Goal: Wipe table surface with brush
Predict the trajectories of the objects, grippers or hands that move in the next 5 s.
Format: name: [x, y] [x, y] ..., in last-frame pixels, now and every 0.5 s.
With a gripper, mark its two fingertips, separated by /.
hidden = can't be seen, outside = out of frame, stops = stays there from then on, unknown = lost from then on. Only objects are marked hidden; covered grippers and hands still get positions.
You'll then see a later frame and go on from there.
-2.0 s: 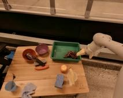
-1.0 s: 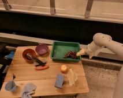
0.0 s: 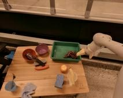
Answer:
robot's right gripper: [79, 55]/[90, 58] [75, 55]/[86, 56] [62, 54]/[73, 52] [53, 55]/[64, 50] [51, 54]/[63, 49] [39, 53]/[50, 47] [37, 53]/[47, 47] [31, 56]/[42, 49] [30, 60]/[39, 53] [30, 60]/[39, 53] [31, 62]/[40, 55]

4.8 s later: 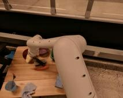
black-handled metal scoop: [36, 60] [36, 60] [36, 60] [36, 59] [35, 57] [37, 56] [37, 60] [37, 67] [36, 67] [35, 68] [35, 71]
robot's right gripper: [29, 61]/[38, 54] [32, 62]/[41, 55] [34, 61]/[40, 58] [36, 59]/[37, 59] [36, 57]/[36, 56] [38, 56]/[38, 55] [38, 59]/[39, 59] [37, 66]/[38, 65] [37, 66]/[38, 66] [35, 68]/[35, 68] [35, 71]/[36, 71]

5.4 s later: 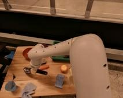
black-handled metal scoop: [35, 71] [36, 74] [39, 75] [39, 73] [36, 74] [38, 77] [39, 73] [35, 72] [38, 72] [41, 73] [42, 74]
robot's right gripper: [36, 72]/[36, 71] [36, 74]/[37, 73] [39, 75]/[40, 75] [40, 73]/[41, 73] [36, 74]/[37, 74] [39, 78]/[39, 77] [42, 73]/[42, 73] [37, 73]/[37, 72] [36, 78]/[37, 77] [43, 78]/[44, 77] [43, 73]/[43, 73]

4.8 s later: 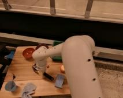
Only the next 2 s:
black-handled metal scoop: [43, 73] [41, 75] [40, 78] [42, 75] [36, 74]
robot's right gripper: [44, 74]/[44, 74] [40, 74]/[40, 73] [39, 79]/[40, 78] [44, 76]/[44, 75] [38, 74]/[39, 73]

